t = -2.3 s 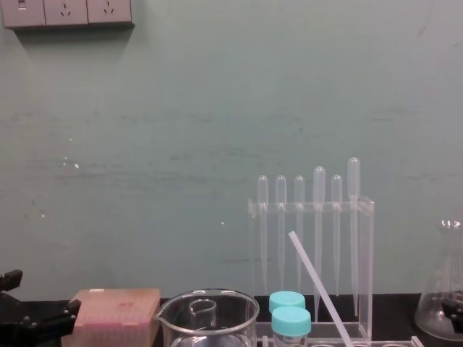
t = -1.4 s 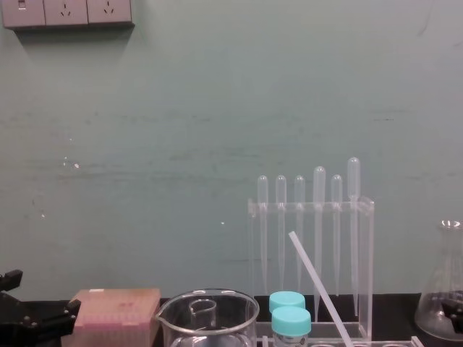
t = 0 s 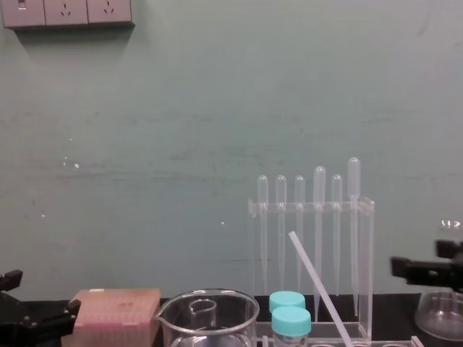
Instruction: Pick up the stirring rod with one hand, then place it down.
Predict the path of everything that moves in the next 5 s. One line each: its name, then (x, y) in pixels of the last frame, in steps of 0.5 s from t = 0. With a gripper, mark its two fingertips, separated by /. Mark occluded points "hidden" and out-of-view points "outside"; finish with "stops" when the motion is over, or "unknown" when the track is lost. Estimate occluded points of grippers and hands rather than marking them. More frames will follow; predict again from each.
white translucent stirring rod: (335, 317) (335, 317) (335, 317) (335, 317) (335, 317) (335, 317) (336, 317) (345, 280) (362, 196) (374, 143) (377, 139)
right black gripper: (396, 266)/(441, 249) (343, 265)/(383, 245) (289, 263)/(325, 241) (278, 278)/(314, 256) (280, 274)/(310, 255) (288, 270)/(307, 258) (296, 266)/(304, 261) (318, 220)/(325, 217) (350, 129)/(358, 129) (365, 75)/(373, 76) (367, 72)/(374, 72)

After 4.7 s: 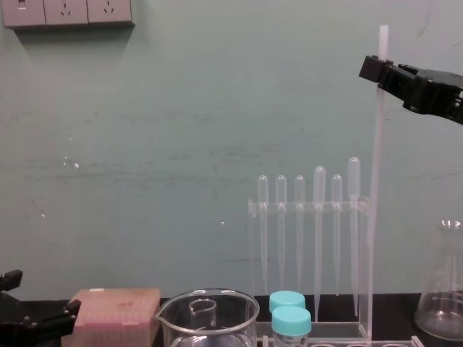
white translucent stirring rod: (377, 135) (377, 142) (377, 146) (376, 149) (375, 152) (374, 154) (370, 170) (362, 204) (355, 238) (350, 266) (345, 291)
right black gripper: (367, 68)/(375, 69) (367, 74)/(374, 75) (366, 79)/(374, 79) (365, 83)/(372, 82) (364, 85)/(372, 84) (362, 87)/(370, 86) (357, 103)/(365, 102) (347, 139)/(355, 137) (338, 174)/(345, 172) (332, 203)/(339, 199) (325, 230)/(332, 226)

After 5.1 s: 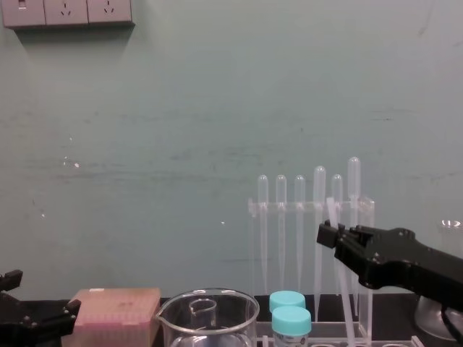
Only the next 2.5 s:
white translucent stirring rod: (344, 296) (345, 305) (341, 310) (336, 315) stops
right black gripper: (323, 235)/(331, 231) (322, 244)/(329, 240) (322, 242)/(342, 232) (322, 236)/(357, 219) (364, 258)/(406, 239) (420, 291)/(462, 273)

